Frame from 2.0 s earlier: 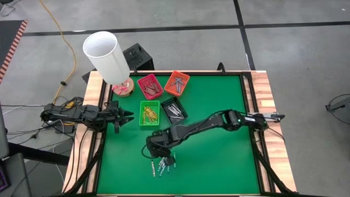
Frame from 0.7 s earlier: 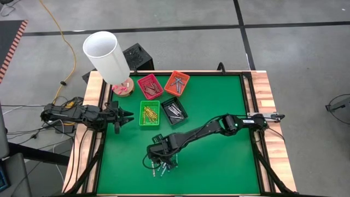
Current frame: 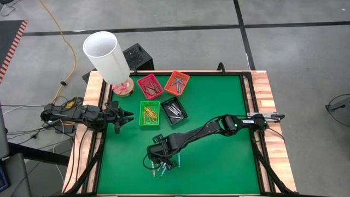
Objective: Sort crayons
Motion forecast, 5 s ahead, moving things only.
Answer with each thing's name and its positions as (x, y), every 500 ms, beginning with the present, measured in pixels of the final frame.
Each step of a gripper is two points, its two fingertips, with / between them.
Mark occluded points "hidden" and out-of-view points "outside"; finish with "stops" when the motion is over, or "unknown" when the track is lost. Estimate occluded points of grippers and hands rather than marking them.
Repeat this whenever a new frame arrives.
robot's right gripper: (161, 157)/(160, 154) (161, 156)/(159, 153) (160, 157)/(159, 153) (159, 157)/(157, 154) (159, 159)/(158, 155) (161, 158)/(159, 155) (161, 159)/(159, 156) (161, 161)/(160, 158) (162, 161)/(160, 158) (160, 159)/(160, 158) (157, 144)/(157, 144)

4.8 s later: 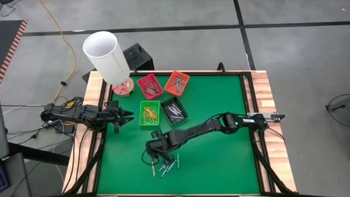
robot's right gripper: (158, 151)/(158, 151) (161, 128)/(161, 128) (170, 101)/(170, 101) (186, 89)/(186, 89) (196, 92)/(196, 92) (181, 99)/(182, 99) (172, 100)/(172, 100) (174, 100)/(174, 100) (173, 103)/(174, 103) (173, 103)/(174, 102) (171, 100)/(172, 98)

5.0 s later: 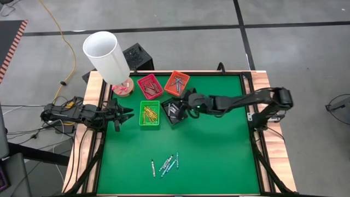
robot's left gripper: (133, 110)/(134, 114) (133, 110)/(134, 114) (132, 113)/(133, 117) (129, 115)/(130, 119) (129, 115)/(130, 119) (128, 115)/(130, 119) (128, 115)/(130, 119) (128, 115)/(130, 119) (127, 111)/(129, 114) stops
robot's right gripper: (171, 100)/(172, 98) (180, 130)/(181, 127) (168, 152)/(168, 149) (163, 156)/(163, 153) (163, 156)/(163, 153) (163, 156)/(163, 153) (164, 152)/(164, 149) (163, 152)/(163, 149) (163, 152)/(162, 149) (164, 151)/(164, 148) (163, 149)/(163, 146)

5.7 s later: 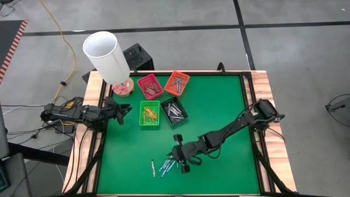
gray crayon: (168, 162) (168, 162) (168, 162) (168, 162) (168, 162) (168, 162) (168, 162) (167, 161) (165, 157) (165, 152) (168, 139)
teal crayon: (178, 160) (178, 160) (178, 160) (178, 160) (178, 160) (178, 160) hidden hidden (196, 160) stops
teal crayon: (164, 165) (164, 165) (164, 165) (164, 165) (164, 165) (164, 165) (163, 165) (162, 163) (159, 157) (157, 153) (156, 151)
robot's left gripper: (130, 105)/(132, 107) (132, 109)/(132, 112) (136, 114)/(135, 117) (139, 114)/(139, 118) stops
robot's right gripper: (167, 158)/(167, 155) (169, 161)/(168, 158) (170, 161)/(169, 158) (172, 160)/(171, 157) (170, 161)/(168, 154) (172, 159)/(170, 153) (173, 158)/(171, 153) (172, 155)/(171, 153) (172, 154)/(172, 153) (172, 152)/(172, 152) (173, 140)/(173, 140)

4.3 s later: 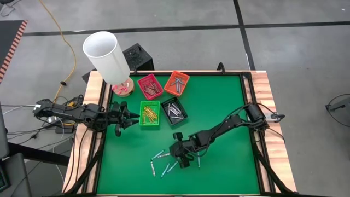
gray crayon: (165, 155) (167, 147) (169, 127) (171, 117) (173, 109) stops
robot's left gripper: (140, 116)/(139, 120) (140, 116)/(139, 120) (139, 116)/(139, 120) (139, 115)/(139, 119) (140, 114)/(139, 119) (140, 115)/(139, 119) (140, 115)/(139, 119) (139, 122)/(137, 127) (140, 123)/(138, 127) (142, 123)/(141, 127) (142, 112)/(143, 115)
robot's right gripper: (172, 153)/(172, 153) (173, 147)/(173, 147) (175, 129)/(175, 129) (176, 111)/(176, 111) (176, 111)/(176, 111) (176, 112)/(176, 112) (175, 115)/(177, 113) (181, 142)/(181, 139) (203, 158)/(205, 156) (203, 161)/(205, 158) (201, 148)/(203, 146)

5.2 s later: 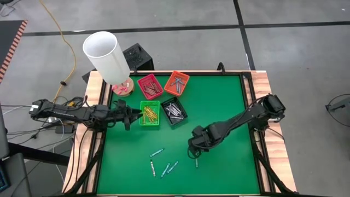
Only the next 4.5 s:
teal crayon: (196, 160) (196, 160) hidden hidden hidden (189, 156) (184, 152) hidden hidden hidden
robot's right gripper: (200, 145)/(204, 143) (196, 157)/(202, 154) (196, 159)/(202, 156) (195, 159)/(201, 155) (195, 161)/(201, 157) (197, 159)/(198, 158) (193, 154)/(193, 154) (183, 134)/(183, 134) (174, 99)/(174, 99) (174, 76)/(174, 76)

